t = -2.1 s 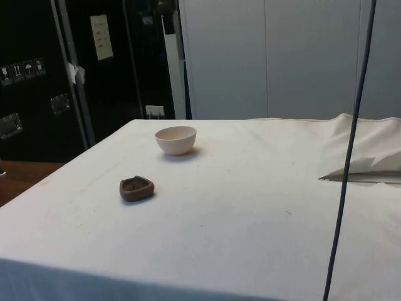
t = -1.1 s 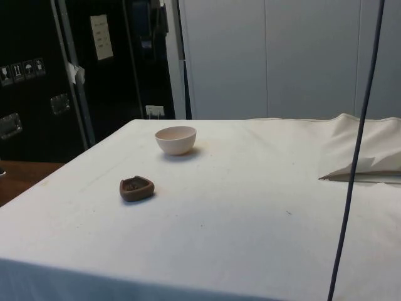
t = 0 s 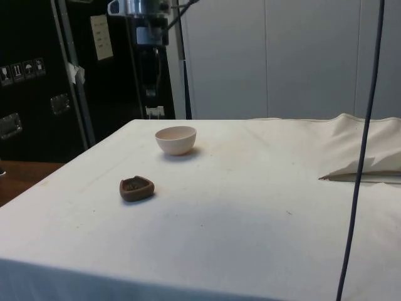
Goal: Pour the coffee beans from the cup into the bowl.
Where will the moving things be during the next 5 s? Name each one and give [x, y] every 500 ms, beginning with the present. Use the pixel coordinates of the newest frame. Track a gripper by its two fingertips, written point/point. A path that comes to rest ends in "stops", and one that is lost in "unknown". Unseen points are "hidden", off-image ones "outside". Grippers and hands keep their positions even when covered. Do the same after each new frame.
robot gripper: [151, 107]/[153, 100] [141, 131]/[143, 120] [138, 144]/[140, 131] [135, 163]/[137, 147] [133, 183]/[135, 165] [134, 193]/[137, 174] [138, 195]/[140, 176] [141, 199]/[141, 180] [141, 204]/[140, 184] stops

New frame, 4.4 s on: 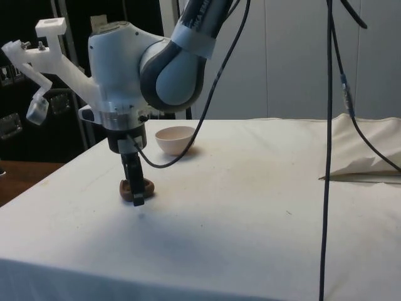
brown cup: [137, 189] [137, 189] [138, 189] [138, 184] [136, 176] [135, 167] [133, 150] [131, 131] [130, 113] [132, 100] [136, 96]
robot gripper: [139, 204]/[138, 184] [140, 203]/[139, 186] [140, 201]/[139, 187] [139, 195]/[139, 183] [138, 187]/[137, 176] [136, 179]/[136, 168] [133, 161]/[134, 151] [130, 141]/[132, 133] [128, 121]/[132, 114] [130, 108]/[135, 102] [133, 103]/[139, 98]

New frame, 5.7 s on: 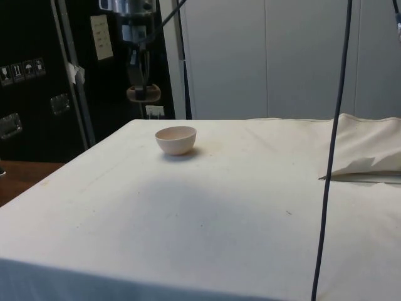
brown cup: [143, 93] [152, 93] [157, 94] [159, 95] [161, 97] [165, 101] [169, 105] stops
robot gripper: [140, 100]/[147, 95] [150, 99]/[155, 94] [155, 98]/[160, 94] [156, 98]/[161, 95] [158, 98]/[163, 96] [162, 102]/[167, 100] [166, 105]/[171, 104] [166, 107]/[171, 105] [165, 107]/[170, 106] [165, 105]/[170, 105] [166, 103]/[171, 105]

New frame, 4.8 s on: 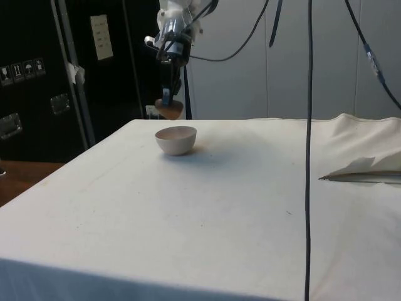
brown cup: [169, 108] [169, 108] [167, 110] [165, 113] [167, 112] [167, 112] [170, 114] [169, 112] [167, 108] [165, 104] [164, 100]
robot gripper: [165, 104]/[170, 105] [166, 102]/[171, 105] [164, 103]/[169, 107] [162, 105]/[167, 110] [163, 103]/[169, 108] [163, 103]/[169, 109] [164, 105]/[171, 111] [164, 102]/[170, 109] [162, 95]/[169, 103] [160, 90]/[168, 100] [159, 85]/[167, 95]

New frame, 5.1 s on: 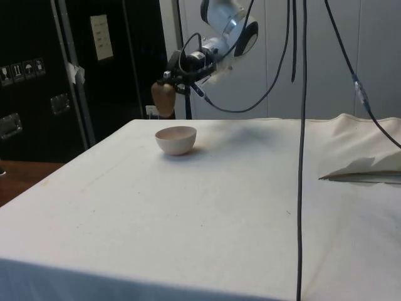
brown cup: [164, 99] [162, 92] [163, 91] [163, 90] [160, 86] [156, 78] [152, 71] [148, 66] [144, 63] [141, 63] [140, 66]
robot gripper: [159, 83]/[167, 93] [159, 75]/[166, 86] [159, 74]/[166, 85] [160, 74]/[167, 84] [157, 68]/[164, 80] [152, 61]/[160, 73] [148, 53]/[156, 65] [145, 48]/[152, 61] [140, 45]/[148, 58] [137, 46]/[145, 58] [136, 50]/[144, 61]

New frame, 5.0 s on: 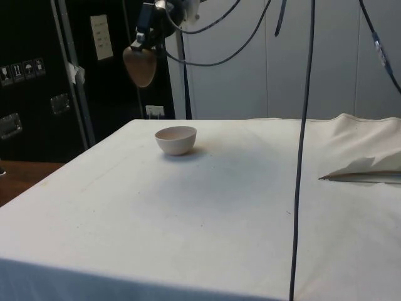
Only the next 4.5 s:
brown cup: [140, 66] [143, 71] [143, 77] [144, 83] [144, 89] [145, 100] [146, 111] [146, 121] [147, 128] [149, 132]
robot gripper: [136, 50]/[144, 61] [138, 56]/[147, 66] [139, 64]/[147, 72] [139, 72]/[147, 79] [139, 80]/[147, 85] [140, 93]/[147, 96] [141, 105]/[148, 108] [142, 118]/[149, 118] [144, 127]/[150, 126] [147, 132]/[152, 129]

